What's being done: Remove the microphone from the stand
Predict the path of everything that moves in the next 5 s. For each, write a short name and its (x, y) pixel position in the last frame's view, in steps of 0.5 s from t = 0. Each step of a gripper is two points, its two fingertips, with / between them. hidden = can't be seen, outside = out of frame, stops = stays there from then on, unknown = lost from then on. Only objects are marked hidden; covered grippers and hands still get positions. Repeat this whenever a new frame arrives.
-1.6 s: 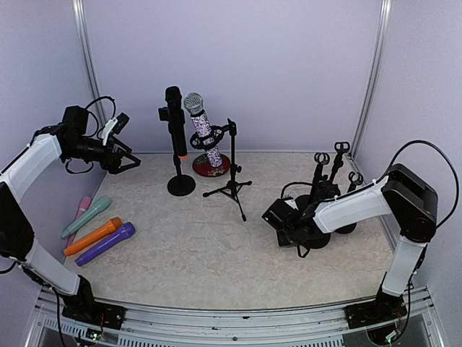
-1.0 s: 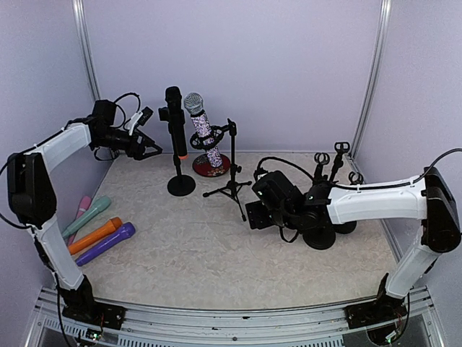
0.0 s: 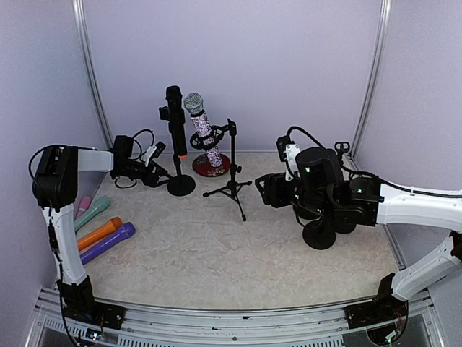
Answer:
black microphone with orange end: (177, 122) (177, 122) (177, 122) (179, 123) (177, 132) (182, 159) (203, 170) (202, 169) (194, 173) (202, 174) (224, 177)
black round-base stand with wide clip: (177, 156) (177, 156) (177, 156) (177, 157) (174, 168) (176, 201) (189, 208) (188, 207) (186, 208) (194, 210) (215, 213)
robot's left gripper: (167, 173)/(172, 179) (166, 158)/(173, 163) (175, 153)/(179, 157) (178, 154)/(181, 156) (174, 165)/(175, 167) (178, 199)/(179, 203) (193, 206)/(194, 211) (191, 205)/(192, 210) (189, 201)/(191, 212) (162, 187)/(166, 209) (155, 183)/(157, 205)
robot's right gripper: (256, 182)/(276, 179) (257, 179)/(276, 177) (265, 176)/(282, 175) (269, 176)/(280, 176) (267, 171)/(273, 171) (228, 168)/(247, 163) (185, 171)/(208, 163) (190, 169)/(214, 164) (184, 173)/(199, 168) (194, 182)/(208, 172) (206, 191)/(230, 166)

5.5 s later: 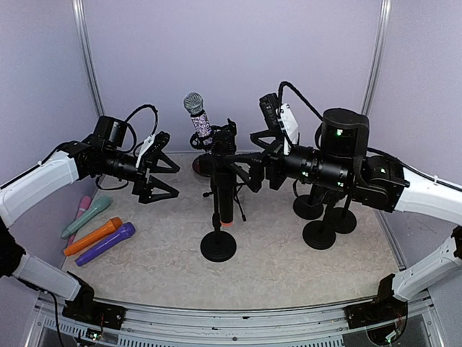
black microphone with orange end: (225, 178) (223, 179) (226, 182) (228, 183) (229, 183) (229, 183) (228, 180) (226, 174) (228, 155) (271, 101) (244, 117)
robot's left gripper: (179, 170)/(177, 194) (195, 158)/(192, 177) (202, 172)/(198, 185) (203, 164)/(196, 193) (216, 152)/(210, 180) (217, 160)/(207, 184) (218, 159)/(208, 180) (213, 169)/(208, 179) (215, 169)/(210, 179) (219, 165)/(213, 178) (202, 141)/(193, 174)
robot's right gripper: (225, 160)/(250, 138) (207, 160)/(227, 144) (215, 158)/(226, 145) (222, 162)/(230, 145) (220, 164)/(226, 147) (214, 169)/(224, 150) (213, 171)/(219, 158) (210, 170)/(215, 157) (211, 145)/(216, 132) (266, 77)/(272, 64) (242, 91)/(248, 80)

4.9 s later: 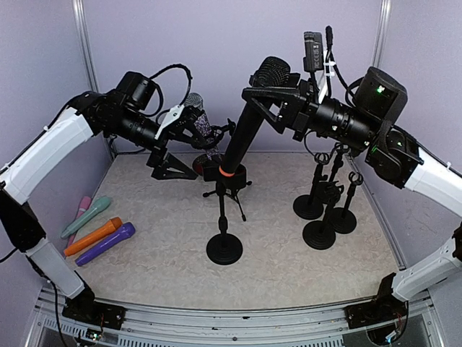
black microphone with orange end: (251, 114) (185, 140) (165, 157) (150, 194) (140, 219) (137, 225) stops
black round-base stand with wide clip: (223, 214) (223, 214) (223, 214) (223, 214) (223, 214) (223, 214) (223, 214) (223, 213) (226, 210) (229, 182) (213, 152)
purple microphone: (107, 243) (107, 243) (107, 243) (107, 243) (104, 240) (98, 230) stops
orange microphone: (94, 236) (94, 236) (94, 236) (94, 236) (92, 235) (87, 227) (86, 224) (86, 224) (86, 224) (86, 224) hidden
robot's left gripper: (206, 145)/(196, 177) (177, 139)/(166, 167) (169, 165)/(164, 175) (158, 187)/(157, 195) (142, 224)/(145, 232) (136, 219)/(143, 231) (134, 186)/(149, 205) (124, 167)/(138, 185) (122, 161)/(134, 181) (156, 184)/(154, 223) (174, 202)/(171, 223)
robot's right gripper: (245, 92)/(250, 81) (169, 123)/(178, 110) (140, 148)/(150, 134) (150, 146)/(177, 120) (250, 144)/(276, 127) (248, 231)/(269, 214) (224, 239)/(241, 224) (217, 226)/(232, 215) (218, 219)/(224, 215) (217, 194)/(223, 192) (197, 163)/(201, 163)

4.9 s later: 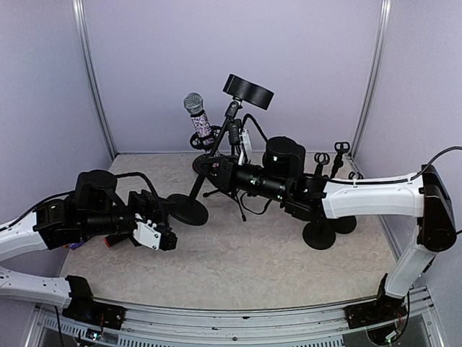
black round-base stand with wide clip: (213, 152) (210, 155) (204, 150) (200, 141) (195, 134) (191, 129) (196, 130) (198, 129) (201, 123) stops
robot's left gripper: (174, 204)/(170, 228) (176, 203)/(174, 217) (176, 209)/(175, 213) (178, 201)/(178, 205) (177, 196)/(177, 201) (176, 192)/(176, 196) (177, 193)/(177, 198) (176, 194)/(176, 199) (180, 194)/(180, 199) (186, 201)/(187, 207) (184, 190)/(185, 195)
robot's right gripper: (198, 163)/(202, 162) (194, 167)/(198, 167) (186, 165)/(191, 164) (181, 165)/(195, 165) (184, 159)/(197, 157) (178, 145)/(190, 144) (181, 146)/(189, 146) (180, 148)/(187, 146) (181, 147)/(183, 143) (183, 158)/(179, 152) (201, 143)/(221, 133)

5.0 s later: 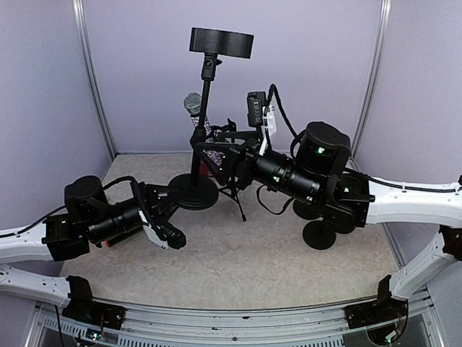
black round-base stand with wide clip: (203, 121) (204, 126) (202, 124) (197, 119) (199, 118) (205, 123) (204, 136) (204, 149) (240, 184) (273, 193) (278, 187)
robot's left gripper: (184, 189)/(184, 194) (183, 193)/(184, 198) (182, 192)/(182, 197) (182, 195)/(183, 200) (189, 198)/(190, 204) (192, 194)/(192, 199) (188, 186)/(188, 191) (188, 193)/(189, 198) (187, 186)/(184, 217) (168, 167)/(166, 204) (131, 160)/(137, 194)
robot's right gripper: (197, 146)/(219, 136) (190, 143)/(199, 140) (187, 143)/(193, 140) (183, 143)/(184, 138) (190, 149)/(183, 142) (209, 164)/(207, 145) (211, 154)/(231, 142) (190, 150)/(200, 145) (222, 183)/(228, 180) (277, 186)/(283, 185) (275, 181)/(281, 180)

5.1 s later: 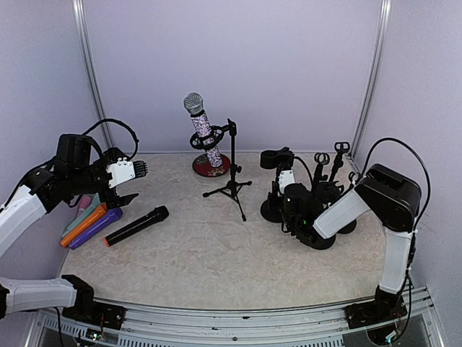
glittery microphone with silver head: (204, 129) (204, 129) (204, 129) (204, 129) (203, 130) (203, 130) (204, 127) (206, 129) (200, 135) (185, 149) (176, 157)
black tripod stand with shock mount: (227, 168) (227, 168) (227, 168) (227, 168) (227, 168) (227, 167) (227, 165) (228, 166) (224, 172) (212, 187) (205, 195)
robot's left gripper: (129, 160)/(136, 194) (133, 157)/(143, 189) (136, 155)/(148, 181) (132, 156)/(144, 177) (131, 165)/(143, 186) (131, 169)/(142, 190) (131, 170)/(141, 190) (131, 170)/(140, 191) (131, 170)/(140, 190) (140, 150)/(148, 168) (164, 145)/(168, 163)
robot's right gripper: (275, 182)/(281, 182) (271, 178)/(299, 179) (270, 191)/(301, 193) (229, 105)/(257, 111) (223, 126)/(247, 129) (230, 142)/(249, 142) (227, 130)/(244, 127) (227, 135)/(234, 133) (222, 138)/(227, 136) (207, 156)/(212, 155) (199, 163)/(205, 162)

